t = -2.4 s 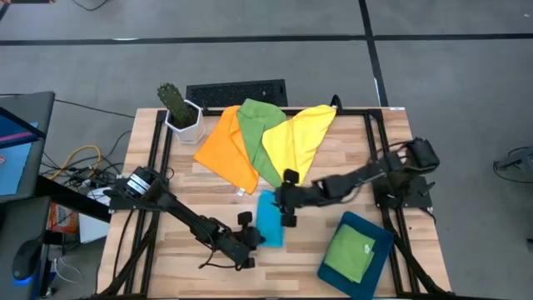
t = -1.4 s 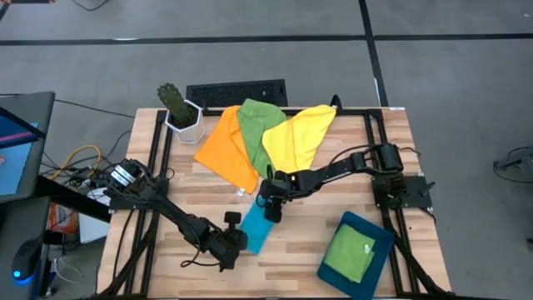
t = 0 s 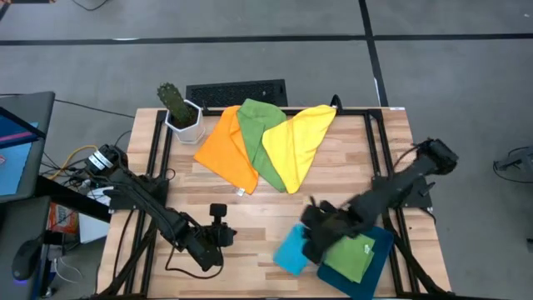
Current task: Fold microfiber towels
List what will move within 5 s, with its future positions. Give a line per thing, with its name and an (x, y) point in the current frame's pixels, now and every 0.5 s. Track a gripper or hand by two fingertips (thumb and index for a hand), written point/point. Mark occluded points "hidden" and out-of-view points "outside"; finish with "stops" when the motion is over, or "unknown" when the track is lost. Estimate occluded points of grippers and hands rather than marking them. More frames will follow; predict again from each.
light blue towel: (298, 246) (317, 264) (334, 277) (342, 268) (346, 264) (346, 261) (347, 259) (348, 257) stops
robot's left gripper: (236, 232)/(235, 232) (235, 230)/(235, 230) (235, 227)/(235, 227) (236, 226)/(236, 227) (236, 226)/(236, 227) (236, 226)/(236, 227) (236, 226)/(236, 226) (233, 199)/(233, 200) (224, 170)/(226, 178) (221, 157)/(225, 166) (219, 153)/(222, 162)
robot's right gripper: (304, 238)/(304, 237) (327, 254)/(327, 254) (343, 262)/(343, 262) (361, 248)/(361, 247) (361, 242)/(362, 241) (357, 238)/(358, 235) (357, 231)/(363, 220) (323, 174)/(333, 165) (300, 125)/(306, 115) (299, 118)/(299, 107) (298, 120)/(298, 110)

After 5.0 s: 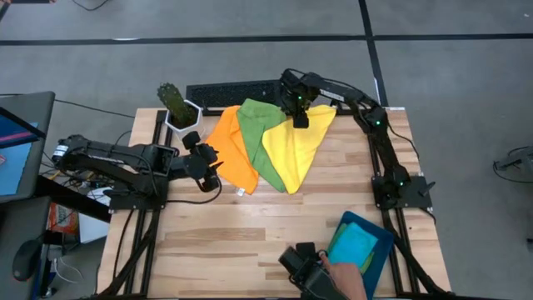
yellow towel: (297, 143) (297, 143) (297, 143) (296, 143) (294, 143) (290, 141) (289, 140) (290, 139) (291, 139) (289, 137) (272, 148)
black handheld device with camera: (309, 272) (304, 275) (301, 277) (299, 279) (293, 282) (295, 290) (297, 292) (299, 291) (300, 290) (316, 293) hidden
human hand: (326, 272)/(321, 253) (323, 275)/(317, 257) (321, 277)/(315, 260) (320, 279)/(315, 262) (319, 285)/(313, 269) (320, 295)/(317, 285) (323, 298)/(320, 291) (326, 298)/(323, 290) (328, 298)/(324, 289) outside outside
robot's left gripper: (219, 153)/(222, 162) (219, 153)/(222, 162) (219, 153)/(222, 162) (218, 152)/(222, 161) (218, 152)/(222, 161) (243, 163)/(247, 172) (272, 176)/(277, 185) (287, 185)/(292, 196) (288, 180)/(293, 188) (278, 185)/(278, 185) (224, 166)/(224, 166)
robot's right gripper: (298, 120)/(298, 110) (296, 121)/(295, 111) (295, 120)/(294, 114) (297, 124)/(296, 122) (295, 113)/(295, 113) (291, 104)/(291, 104) (289, 107)/(289, 107) (293, 104)/(293, 103) (294, 104)/(294, 104) (297, 102)/(297, 101) (298, 120)/(298, 119)

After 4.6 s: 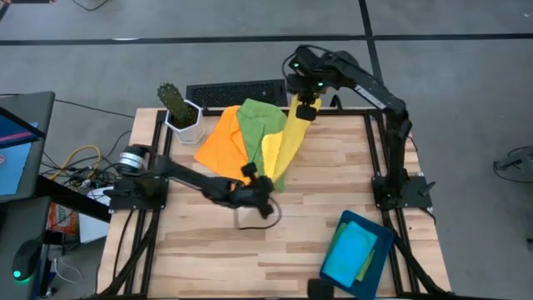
yellow towel: (288, 137) (268, 151) (254, 188) (250, 187) (246, 186) (246, 195) (248, 206) (248, 210) stops
robot's left gripper: (269, 181)/(269, 182) (216, 164)/(216, 164) (194, 176)/(194, 176) (192, 147)/(192, 147) (195, 192)/(195, 192) (202, 236)/(202, 236) (198, 210)/(198, 210) (199, 205)/(199, 205) (203, 205)/(203, 205) stops
robot's right gripper: (299, 99)/(299, 99) (296, 130)/(296, 129) (291, 174)/(291, 173) (282, 144)/(282, 143) (286, 194)/(286, 194) (292, 232)/(292, 231) (293, 206)/(294, 203) (296, 200)/(297, 197) (296, 200)/(298, 196) (289, 190)/(295, 180) (288, 191)/(291, 185)

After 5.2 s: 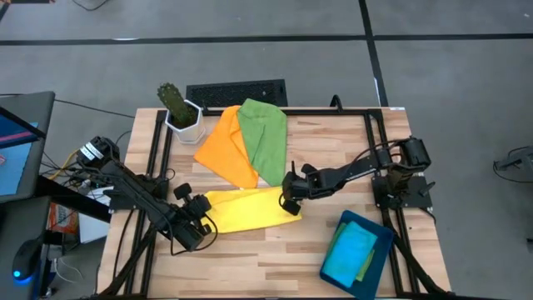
robot's left gripper: (206, 204)/(206, 204) (206, 203)/(206, 203) (207, 197)/(207, 197) (205, 197)/(206, 199) (200, 183)/(206, 193) (215, 196)/(217, 200) (215, 197)/(215, 198) (213, 201)/(213, 201) (218, 205)/(218, 205) (225, 224)/(225, 224) (217, 226)/(217, 226)
robot's right gripper: (290, 189)/(291, 188) (293, 193)/(293, 192) (297, 187)/(298, 186) (297, 187)/(299, 184) (292, 177)/(297, 171) (292, 185)/(297, 179) (287, 189)/(290, 186) (291, 189)/(293, 186) (288, 218)/(290, 215) (288, 219)/(290, 216) (282, 225)/(283, 222)

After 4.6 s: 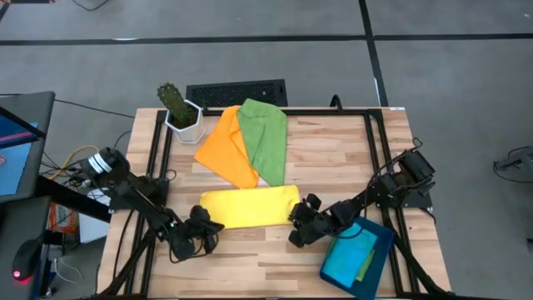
yellow towel: (250, 207) (243, 208) (239, 209) (239, 209) (239, 209) (240, 209) (240, 209) (242, 209) (244, 210) stops
robot's left gripper: (224, 227)/(224, 227) (214, 226)/(214, 226) (210, 221)/(210, 221) (218, 223)/(218, 223) (242, 228)/(242, 228) (242, 229)/(242, 229) (242, 230)/(242, 230) (233, 226)/(233, 226) (224, 221)/(224, 221) (226, 226)/(226, 226) (222, 229)/(222, 229)
robot's right gripper: (288, 219)/(290, 216) (280, 225)/(281, 221) (259, 228)/(259, 224) (263, 230)/(263, 226) (263, 229)/(263, 225) (257, 225)/(258, 221) (253, 232)/(254, 228) (255, 232)/(255, 228) (256, 234)/(256, 230) (268, 233)/(269, 230) (270, 232)/(271, 229)

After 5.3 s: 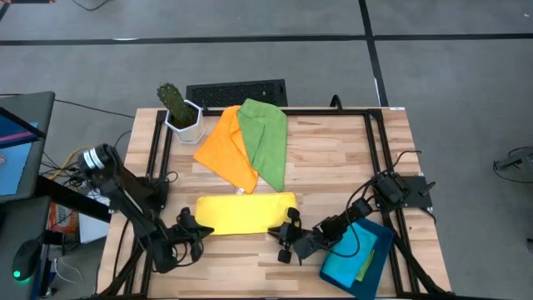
robot's left gripper: (213, 231)/(213, 231) (211, 231)/(211, 231) (211, 230)/(211, 230) (212, 232)/(212, 232) (211, 232)/(211, 232) (218, 228)/(218, 228) (244, 230)/(244, 230) (258, 231)/(258, 231) stops
robot's right gripper: (270, 232)/(271, 229) (285, 220)/(286, 216) (293, 227)/(294, 224) (295, 225)/(296, 220) (293, 231)/(295, 220) (294, 230)/(295, 225) (293, 228)/(293, 227) (290, 225)/(290, 225) (273, 225)/(273, 223) (266, 228)/(266, 227) (270, 227)/(270, 226)

